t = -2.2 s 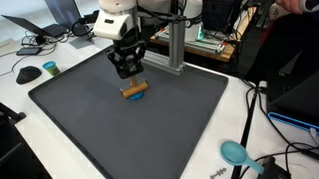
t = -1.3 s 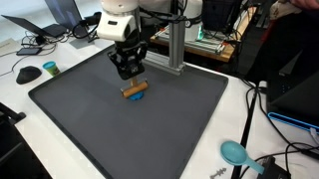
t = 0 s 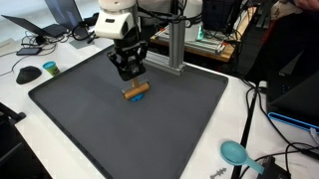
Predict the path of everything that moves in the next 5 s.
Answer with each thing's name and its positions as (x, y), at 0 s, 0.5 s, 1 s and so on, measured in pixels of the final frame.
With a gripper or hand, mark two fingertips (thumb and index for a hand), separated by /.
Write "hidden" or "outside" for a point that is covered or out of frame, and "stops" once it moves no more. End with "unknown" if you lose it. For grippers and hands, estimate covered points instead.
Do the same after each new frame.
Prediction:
wooden roller: (136, 88) (136, 89) (137, 89) (137, 90) (138, 91) (139, 92) (142, 93) (138, 77) (138, 55) (144, 55) (146, 59)
gripper: (128, 73)/(138, 69) (128, 73)/(138, 69) (128, 74)/(138, 69) (128, 74)/(138, 69) (128, 74)/(139, 70) (129, 75)/(139, 70) (132, 78)/(143, 73) (123, 52)/(135, 48) (124, 20)/(138, 19) (133, 20)/(144, 22) (139, 24)/(147, 29)

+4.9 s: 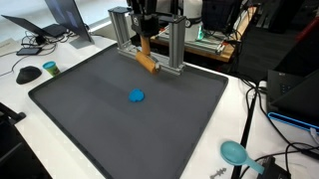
wooden roller: (147, 58) (142, 68) (138, 78) (134, 86) (134, 89) (135, 91) (135, 92) stops
human hand: outside outside outside outside outside (296, 2)/(289, 2) (289, 4)/(283, 7) (285, 5)/(281, 11) (284, 6)/(280, 12) stops
gripper: (139, 23)/(146, 28) (140, 26)/(147, 31) (134, 45)/(139, 51) (126, 60)/(130, 66) (127, 65)/(131, 71) (128, 68)/(131, 74) stops

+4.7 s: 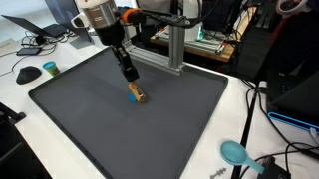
human hand: (283, 6)/(280, 13) (283, 6)/(279, 13) (283, 6)/(279, 13) (283, 6)/(279, 13) (283, 6)/(279, 12) (285, 2)/(280, 6) stops

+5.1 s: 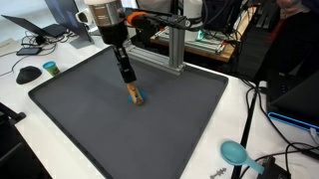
wooden roller: (135, 93) (130, 95) (125, 97) (122, 88) (130, 85) (134, 87) (134, 90) stops
human hand: (286, 2)/(280, 5) outside outside outside outside outside outside outside (296, 2)/(289, 2) (290, 5)/(284, 11) (285, 7)/(281, 15)
gripper: (125, 69)/(128, 75) (119, 73)/(122, 79) (117, 73)/(120, 79) (114, 61)/(116, 66) (125, 57)/(129, 62) (127, 61)/(132, 66) (128, 65)/(133, 70) (128, 68)/(134, 73) (128, 68)/(134, 73) stops

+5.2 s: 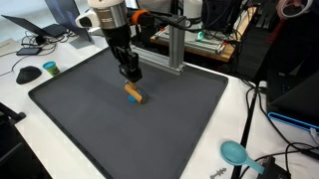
human hand: (284, 7)/(280, 15) (283, 7)/(279, 15) (283, 7)/(279, 15) (284, 7)/(279, 15) (284, 6)/(279, 14) (284, 6)/(280, 14) (284, 4)/(280, 11) (284, 3)/(280, 9) stops

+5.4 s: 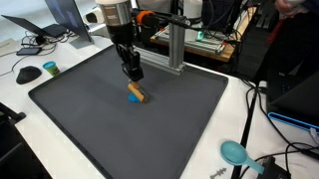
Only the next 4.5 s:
wooden roller: (138, 91) (135, 93) (133, 94) (132, 95) (131, 95) (130, 96) (125, 99) (122, 89) (132, 70) (145, 54)
human hand: (283, 3)/(279, 9) (282, 4)/(278, 10) (281, 5)/(278, 11) (280, 6)/(277, 13) (279, 6)/(276, 14) (280, 7)/(277, 14) (294, 1)/(289, 1) outside outside outside
gripper: (129, 69)/(134, 74) (126, 70)/(132, 75) (125, 71)/(131, 76) (125, 71)/(130, 76) (124, 72)/(130, 77) (123, 73)/(128, 78) (120, 75)/(125, 80) (115, 65)/(120, 70) (123, 42)/(130, 46) (139, 24)/(147, 27)

